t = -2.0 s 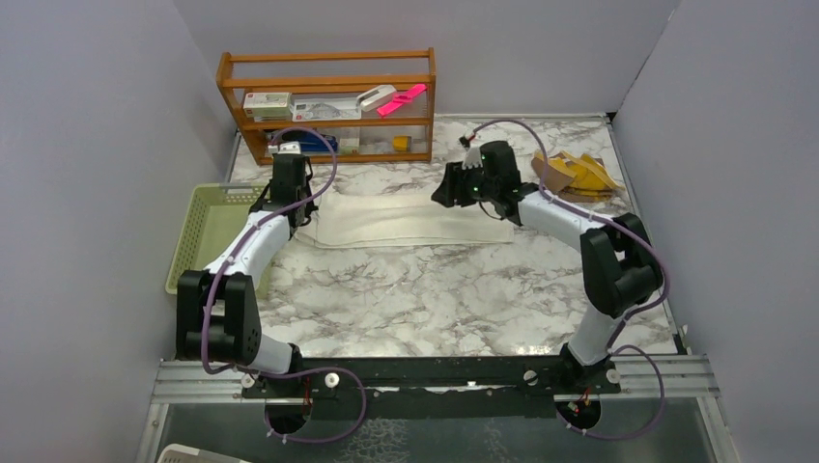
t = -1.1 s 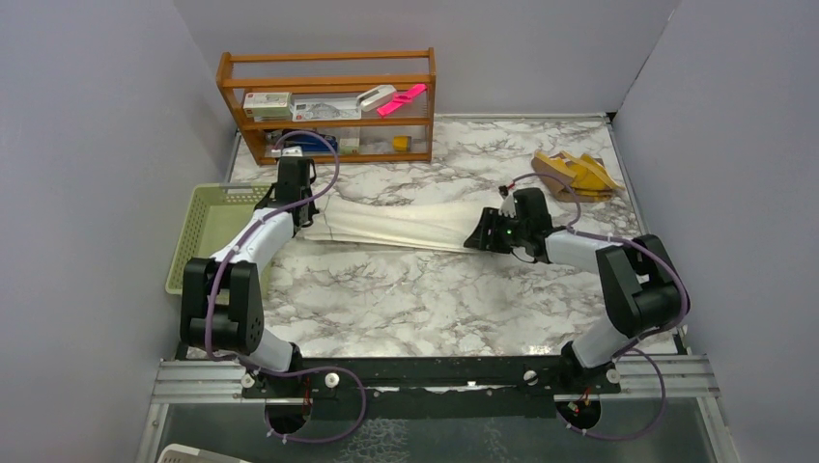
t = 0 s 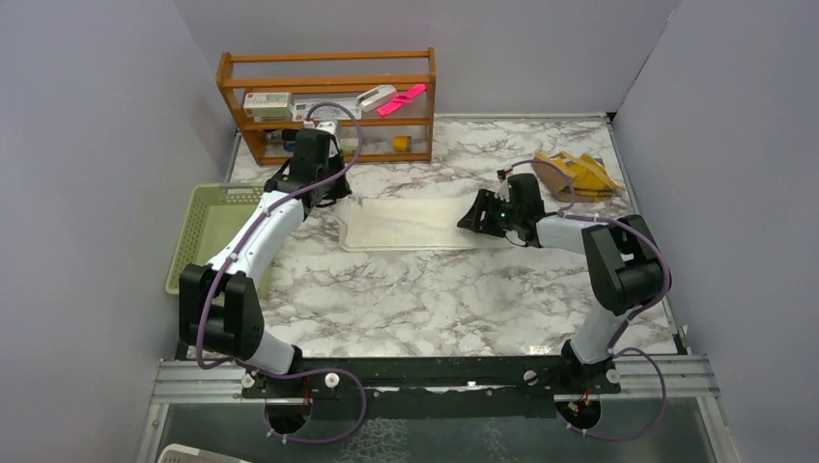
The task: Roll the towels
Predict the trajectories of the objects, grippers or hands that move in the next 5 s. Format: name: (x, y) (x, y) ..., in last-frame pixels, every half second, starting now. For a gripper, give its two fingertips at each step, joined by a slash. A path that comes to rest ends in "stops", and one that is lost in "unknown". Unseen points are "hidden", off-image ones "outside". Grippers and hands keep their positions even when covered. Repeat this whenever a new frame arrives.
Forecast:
white towel: (418, 224) (411, 225) (412, 230) (420, 234) (425, 235) (429, 235) (431, 235) (434, 235) stops
robot's left gripper: (346, 187)/(346, 187) (331, 166)/(331, 166) (364, 174)/(365, 174) (424, 197)/(424, 197) (449, 205)/(450, 205) (457, 211)/(457, 211) (473, 226)/(474, 226) (477, 224)/(477, 224) (481, 216)/(481, 216) (483, 226)/(489, 225) (442, 211)/(454, 209)
robot's right gripper: (458, 225)/(473, 229) (427, 236)/(441, 239) (461, 195)/(479, 197) (498, 190)/(519, 195) (497, 203)/(519, 209) (498, 209)/(519, 214) (498, 215)/(519, 221) (497, 217)/(519, 222) stops

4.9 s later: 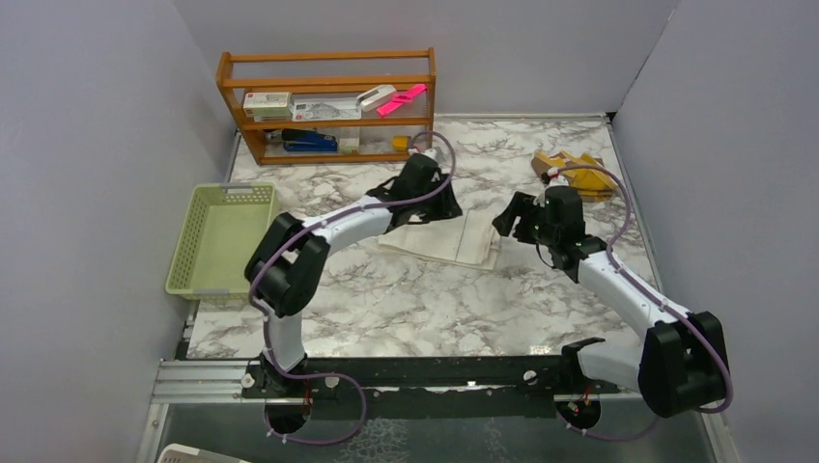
robot's left gripper: (449, 214)/(461, 212) (415, 227)/(427, 225) (409, 229)/(420, 226) (393, 216)/(404, 214) (387, 222)/(398, 219) (384, 221)/(395, 218) (382, 221)/(393, 218) (380, 224)/(391, 222) (384, 207)/(392, 205) (409, 219)/(414, 219) (414, 247)/(418, 246)
robot's right gripper: (496, 221)/(517, 226) (481, 241)/(495, 244) (479, 241)/(486, 243) (477, 218)/(478, 218) (478, 241)/(479, 241) (484, 242)/(485, 242) (493, 246)/(495, 247) (494, 248)/(510, 252) (490, 217)/(517, 224) (464, 236)/(486, 241) (463, 227)/(485, 234)

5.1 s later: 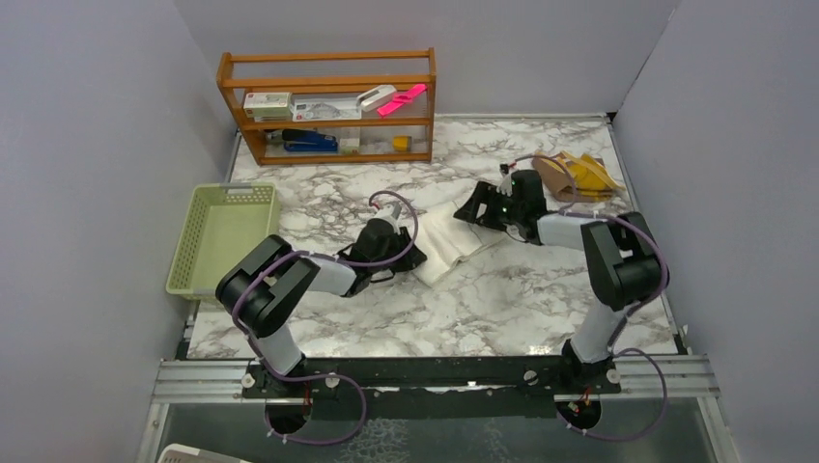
white towel: (452, 235) (446, 227) (443, 225) (440, 223) (442, 223) (441, 224) (437, 235) (435, 241) (434, 239) (434, 236) (436, 232)
robot's left gripper: (421, 257)/(425, 257) (427, 259)/(433, 258) (403, 205)/(409, 204) (384, 245)/(392, 244) (377, 250)/(385, 247) (373, 248)/(380, 246) (371, 242)/(379, 241) (396, 255)/(404, 255) (412, 255)/(419, 254) stops
robot's right gripper: (455, 216)/(475, 221) (434, 192)/(452, 194) (449, 188)/(471, 182) (421, 275)/(441, 252) (415, 278)/(424, 260) (423, 266)/(424, 263) (415, 273)/(416, 272) (419, 269)/(420, 269) (418, 269)/(419, 269) (419, 265)/(427, 265) (433, 269)/(444, 256)

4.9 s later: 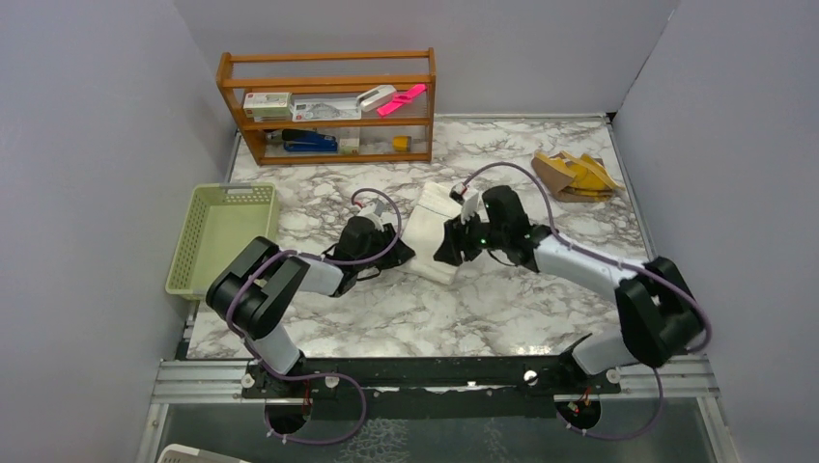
robot's left gripper: (407, 253)/(414, 252) (411, 252)/(417, 250) (411, 251)/(417, 250) (405, 251)/(412, 250) (389, 263)/(395, 260) (397, 244)/(400, 244) (408, 279)/(408, 279) (411, 271)/(411, 271) stops
robot's right gripper: (434, 257)/(445, 248) (439, 281)/(450, 264) (439, 277)/(446, 268) (440, 273)/(441, 272) (438, 281)/(439, 280) (434, 286)/(435, 286) (434, 286)/(435, 286) (437, 280)/(444, 278) (422, 263)/(430, 249) (414, 292)/(418, 278) (415, 291)/(419, 278)

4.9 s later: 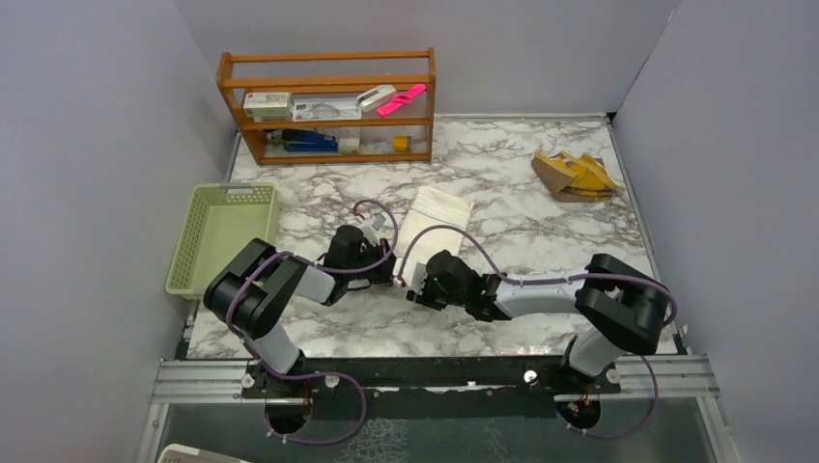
white towel: (431, 235) (433, 228) (438, 221) (428, 243) (424, 249) (421, 255) (422, 255) (428, 251) stops
robot's left gripper: (410, 271)/(411, 271) (398, 262)/(398, 261) (385, 246)/(387, 246) (389, 253)/(391, 253) (395, 244)/(396, 244) (405, 255)/(407, 255) (409, 271)/(411, 271) stops
robot's right gripper: (418, 294)/(422, 281) (412, 273)/(416, 266) (425, 260)/(426, 259) (417, 282)/(418, 281) (413, 281)/(414, 280) (412, 286)/(412, 287) (413, 280)/(414, 280) (420, 270)/(424, 269) (429, 291)/(440, 265) (418, 299)/(422, 274) (421, 285)/(421, 283)

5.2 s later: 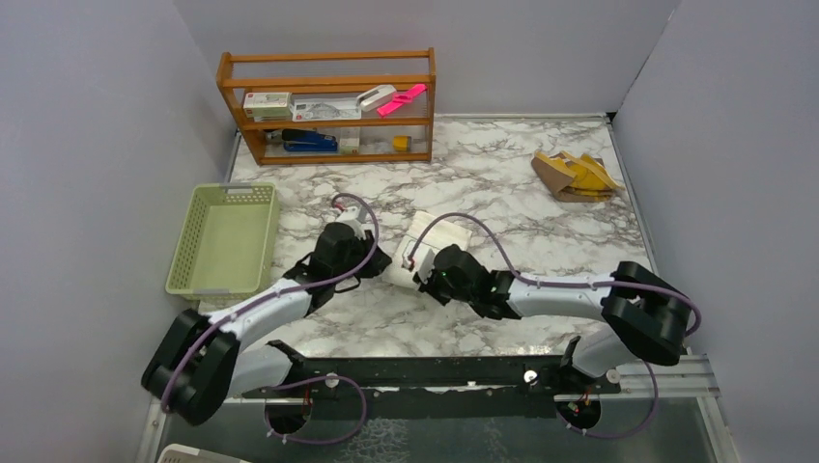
white towel: (429, 252) (424, 253) (421, 266) (422, 267) (424, 266) (426, 265) (428, 264) (429, 262) (423, 257) (411, 253) (404, 256)
robot's left gripper: (389, 260)/(392, 260) (390, 265)/(394, 265) (396, 264)/(400, 264) (405, 272)/(409, 272) (406, 271)/(409, 271) (409, 268)/(411, 268) (410, 266)/(413, 266) (412, 264)/(415, 265) (410, 264)/(412, 264) (387, 262)/(390, 262) (365, 245)/(370, 244)
robot's right gripper: (422, 283)/(423, 281) (420, 271)/(421, 270) (416, 293)/(417, 293) (419, 295)/(420, 296) (412, 281)/(423, 285) (421, 296)/(435, 268) (417, 316)/(421, 290) (418, 303)/(422, 282) (425, 281)/(430, 272) (428, 276)/(432, 269) (416, 276)/(419, 272)

